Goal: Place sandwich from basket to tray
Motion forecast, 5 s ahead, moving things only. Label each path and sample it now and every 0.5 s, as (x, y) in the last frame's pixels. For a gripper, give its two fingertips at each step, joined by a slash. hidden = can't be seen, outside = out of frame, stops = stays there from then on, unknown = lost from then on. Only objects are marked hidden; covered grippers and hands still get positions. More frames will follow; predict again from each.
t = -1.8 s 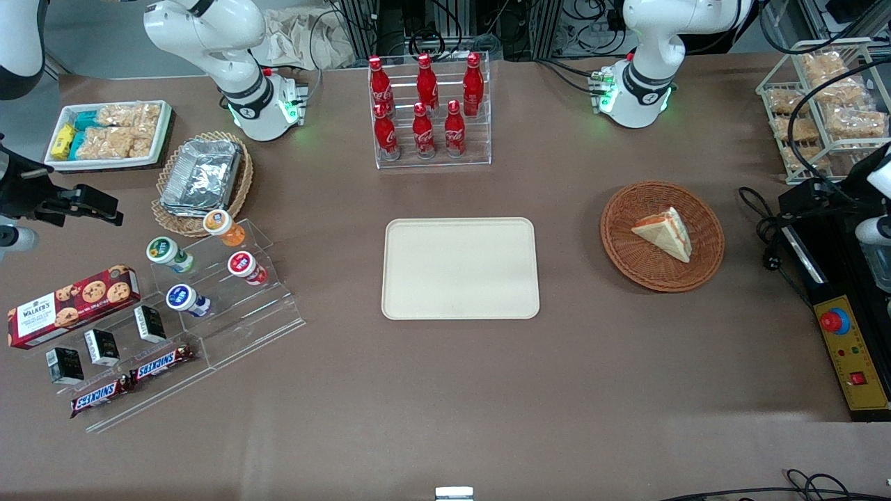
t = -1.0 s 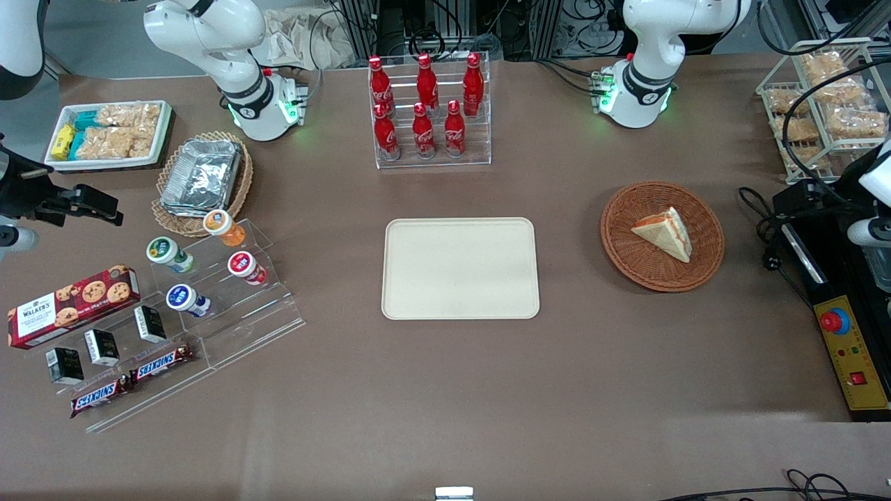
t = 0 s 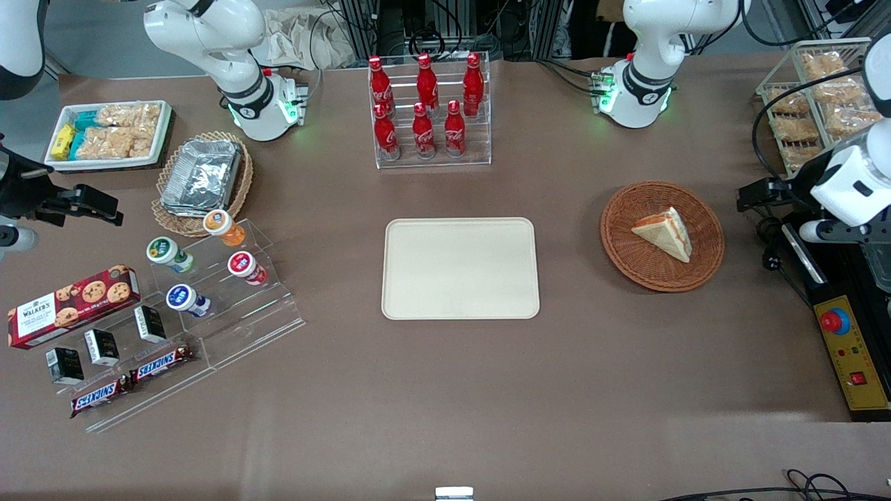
gripper: (740, 207)/(790, 208) (707, 217)/(747, 206) (686, 220)/(720, 203) (673, 224)/(699, 202) (663, 239)/(679, 212) (656, 242)/(670, 214) (658, 248)/(671, 218) (660, 239)/(675, 209) (668, 236)/(683, 205) (661, 240)/(673, 214) (663, 234)/(668, 223)

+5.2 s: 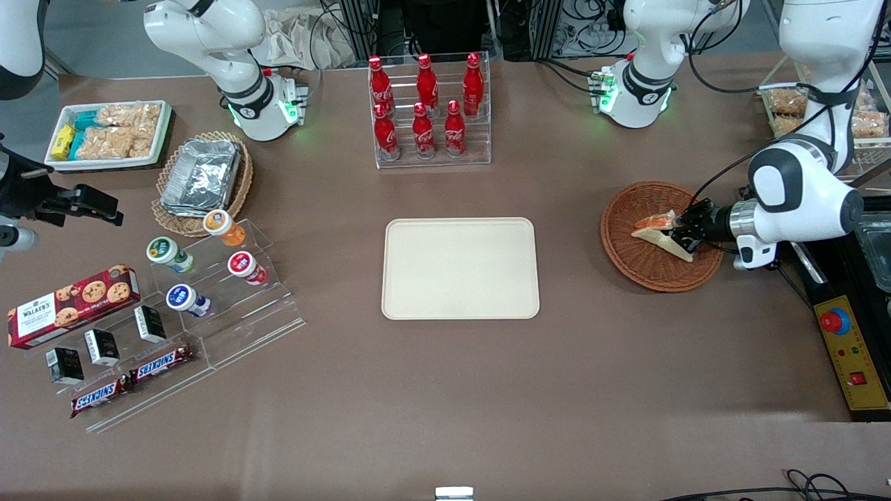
triangular sandwich: (665, 234) (685, 225) (712, 217) (661, 217) (591, 226) (548, 251) (533, 261) (525, 267) stops
gripper: (664, 232)/(667, 225) (685, 222)/(689, 215) (717, 210)/(724, 203) (655, 206)/(665, 201) (581, 215)/(593, 213) (532, 245)/(543, 244) (518, 252)/(528, 251) (520, 255)/(530, 254) (511, 259)/(537, 258) (516, 267)/(556, 263) (571, 272)/(616, 263)

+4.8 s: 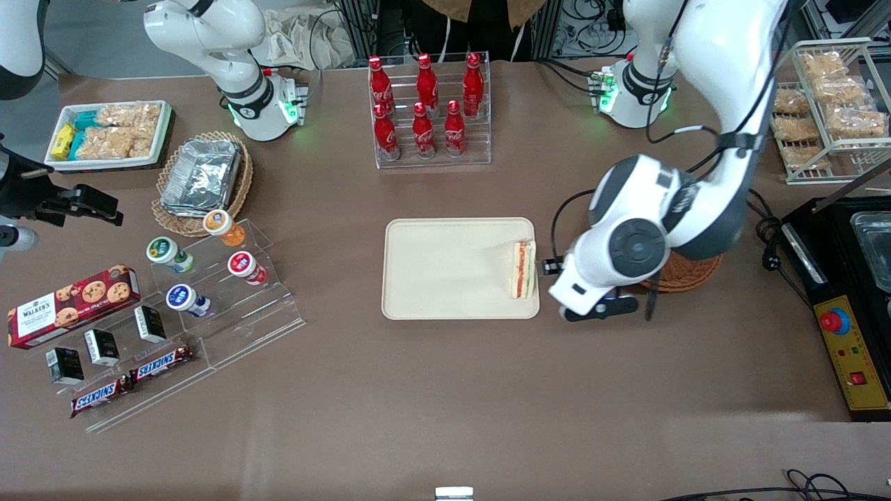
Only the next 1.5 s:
gripper: (549, 270)/(592, 262) (611, 275)/(658, 267) (722, 258)/(777, 257) (760, 223)/(819, 226)

